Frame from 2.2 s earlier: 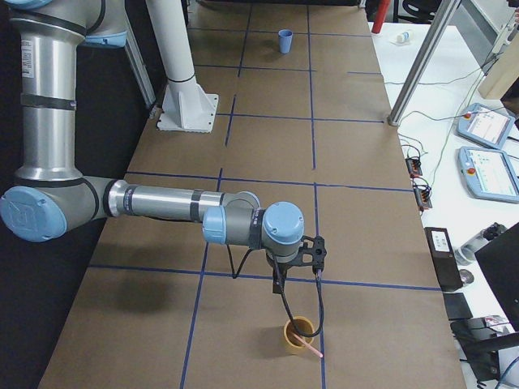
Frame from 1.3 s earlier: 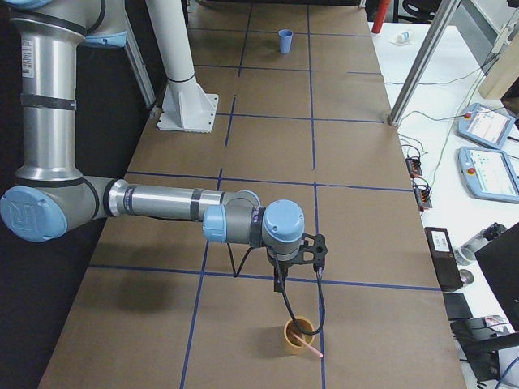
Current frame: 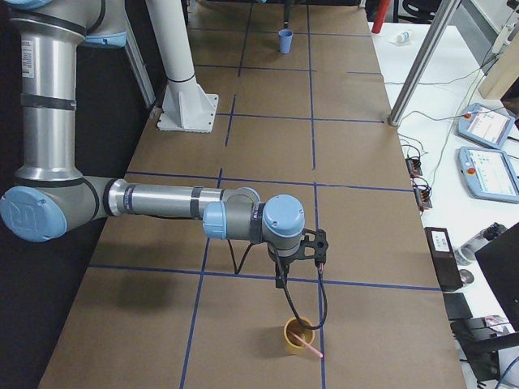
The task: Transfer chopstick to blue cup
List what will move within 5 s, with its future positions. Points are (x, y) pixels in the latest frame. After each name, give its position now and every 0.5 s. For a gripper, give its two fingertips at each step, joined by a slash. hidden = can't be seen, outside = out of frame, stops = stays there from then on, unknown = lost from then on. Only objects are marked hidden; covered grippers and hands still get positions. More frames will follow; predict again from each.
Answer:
blue cup: (285, 41) (285, 41) (286, 41) (286, 40) (289, 42) (288, 70) (286, 100) (285, 103) stops
robot's left gripper: (284, 24)/(284, 30) (281, 31)/(281, 37) (282, 35)/(281, 39) (284, 35)/(284, 36) (288, 32)/(288, 33) (283, 68)/(283, 69) (281, 95)/(282, 95) (280, 98)/(280, 100) (285, 81)/(289, 88) (291, 57)/(296, 64) (295, 50)/(299, 57)
robot's right gripper: (284, 250)/(282, 280) (284, 250)/(282, 280) (284, 250)/(282, 280) (285, 247)/(283, 277) (287, 242)/(286, 272) (288, 240)/(287, 270) (289, 236)/(289, 266) (290, 236)/(290, 266) (288, 240)/(287, 270) (282, 263)/(279, 293) (294, 294)/(290, 328)

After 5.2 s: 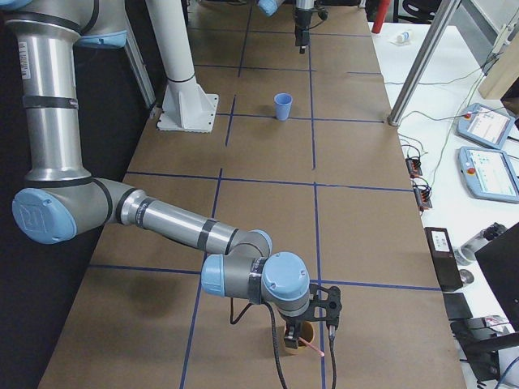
pink chopstick: (307, 344) hidden hidden hidden hidden (319, 327) (328, 292) (337, 256) (326, 185) (316, 115) (308, 77)
robot's left gripper: (296, 49)/(300, 56) (296, 48)/(300, 55) (295, 45)/(298, 52) (296, 39)/(299, 45) (296, 38)/(298, 45) (296, 39)/(298, 45) (295, 39)/(298, 45) (295, 38)/(298, 44) (301, 22)/(301, 30) (307, 1)/(304, 9) outside
robot's right gripper: (300, 301)/(296, 336) (310, 318)/(304, 354) (317, 333)/(310, 369) (318, 336)/(311, 369) (320, 344)/(318, 353) (344, 329)/(344, 333) (351, 306)/(350, 310) (357, 248)/(357, 252) (356, 154)/(356, 157) (332, 88)/(331, 90) (316, 67)/(316, 69)

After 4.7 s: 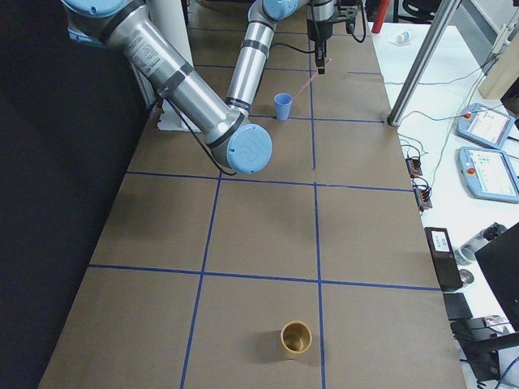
pink chopstick: (311, 80) (306, 75) (300, 73) (291, 78) (289, 81) (290, 86) (291, 90) stops
robot's right gripper: (322, 73)/(322, 75) (311, 63)/(311, 65) (309, 60)/(309, 61) (298, 68)/(298, 69) (295, 72)/(295, 75) (294, 65)/(295, 74) (302, 73)/(303, 87) (306, 119)/(310, 137) (298, 179)/(302, 201) (295, 222)/(296, 248) (292, 236)/(290, 265)

